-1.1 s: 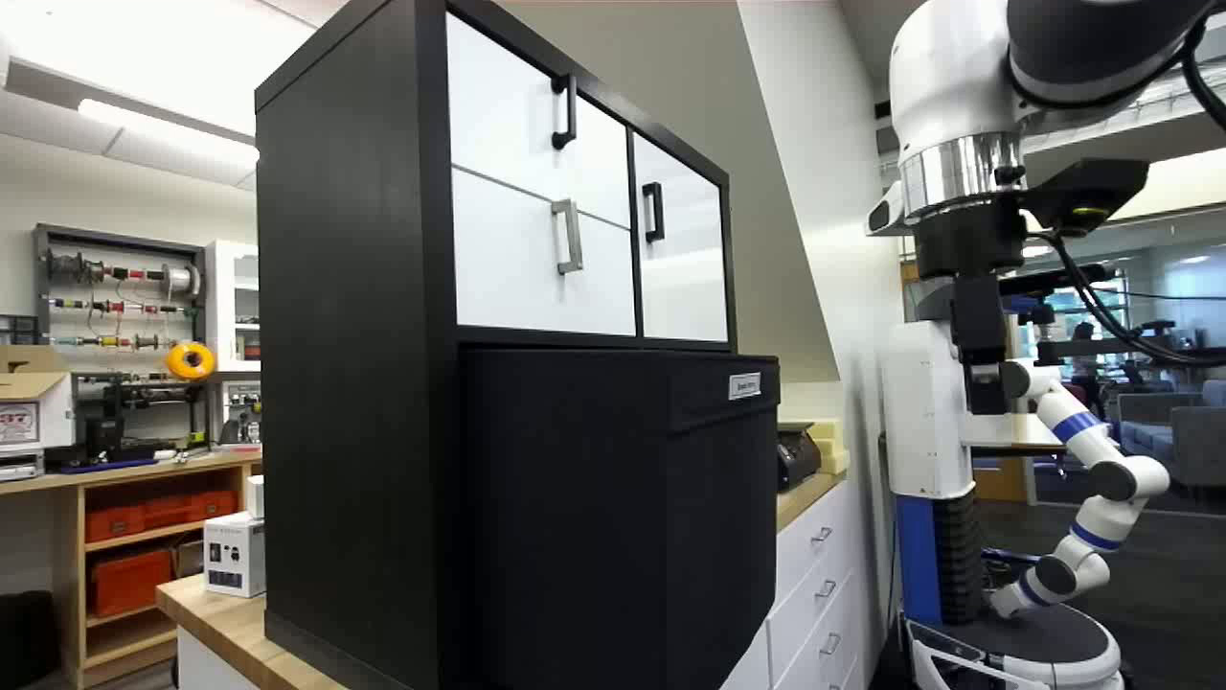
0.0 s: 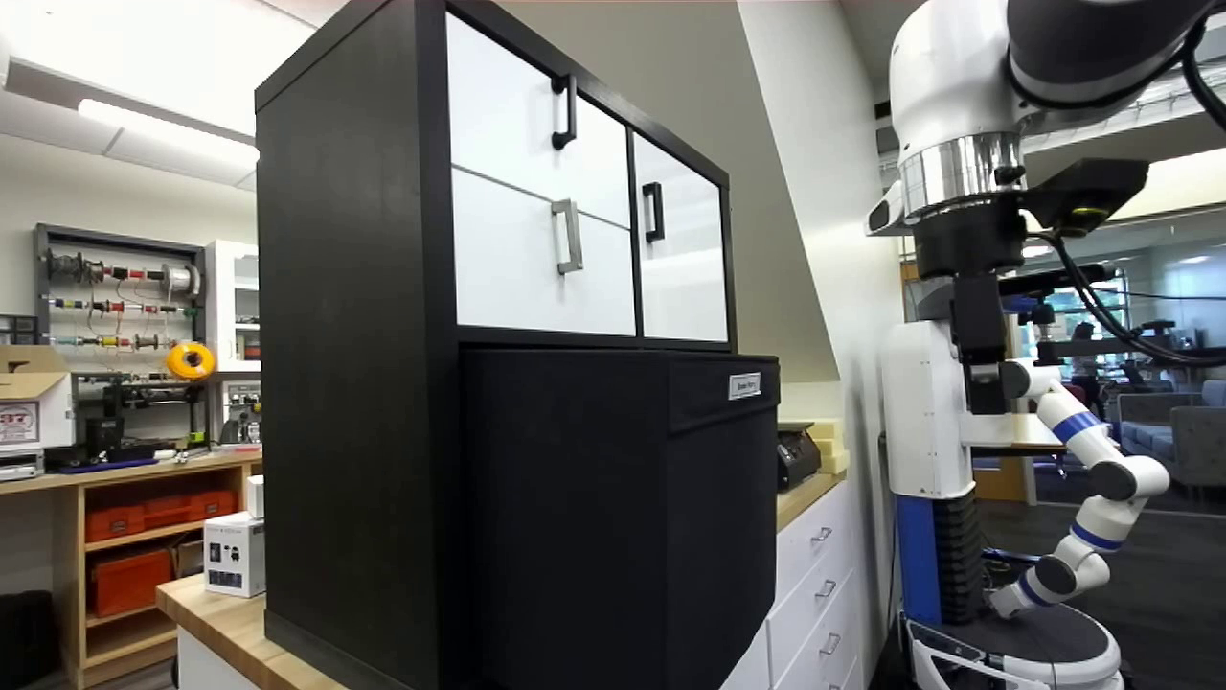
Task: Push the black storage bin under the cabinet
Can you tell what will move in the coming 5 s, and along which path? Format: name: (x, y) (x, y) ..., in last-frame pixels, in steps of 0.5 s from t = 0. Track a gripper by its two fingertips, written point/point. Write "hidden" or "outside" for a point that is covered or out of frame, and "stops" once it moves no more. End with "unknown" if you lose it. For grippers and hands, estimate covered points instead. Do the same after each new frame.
black fabric storage bin: (611, 516) (611, 516) (611, 516) (611, 516) (611, 516) (609, 516) (607, 516) (606, 516) (597, 513) (578, 511) (558, 510)
black robot gripper: (989, 412)/(983, 408) (945, 431)/(943, 425) (902, 452)/(903, 444) (851, 474)/(856, 465) (790, 483)/(799, 476) (737, 474)/(748, 469) (726, 477)/(738, 471) (722, 484)/(734, 479) (702, 483)/(713, 478) (649, 488)/(662, 482) (605, 501)/(620, 494)

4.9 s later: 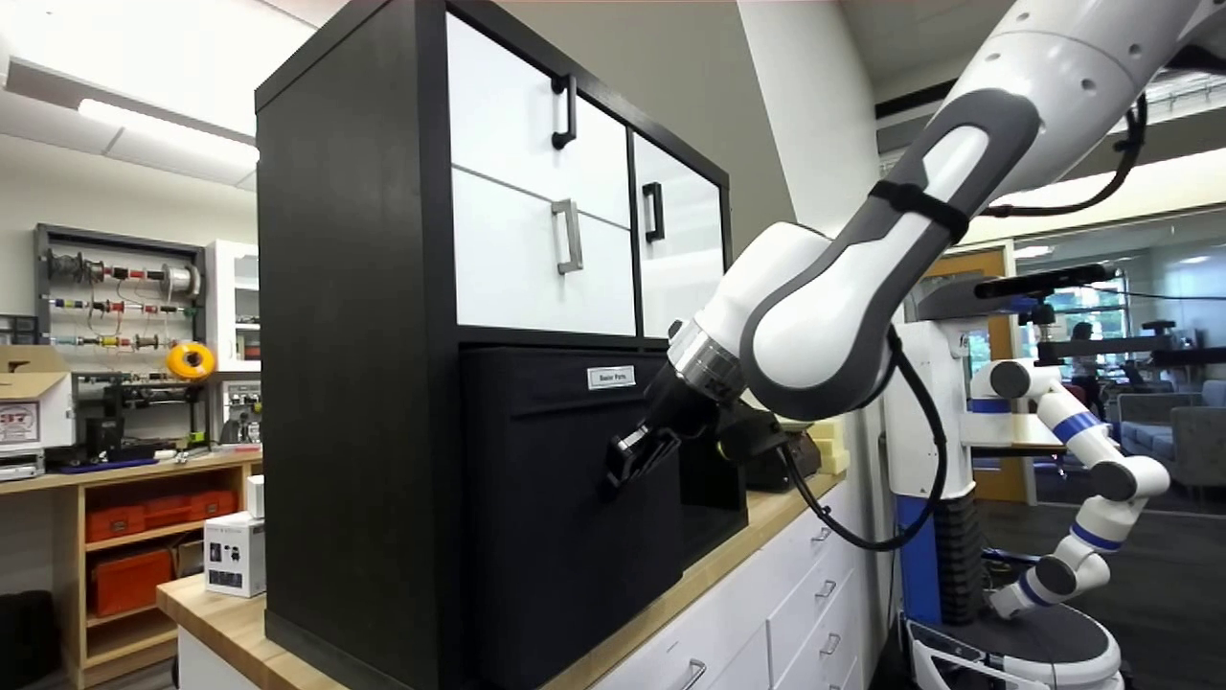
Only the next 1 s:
black robot gripper: (603, 500)/(619, 493) (613, 509)/(627, 501) (690, 464)/(700, 457)

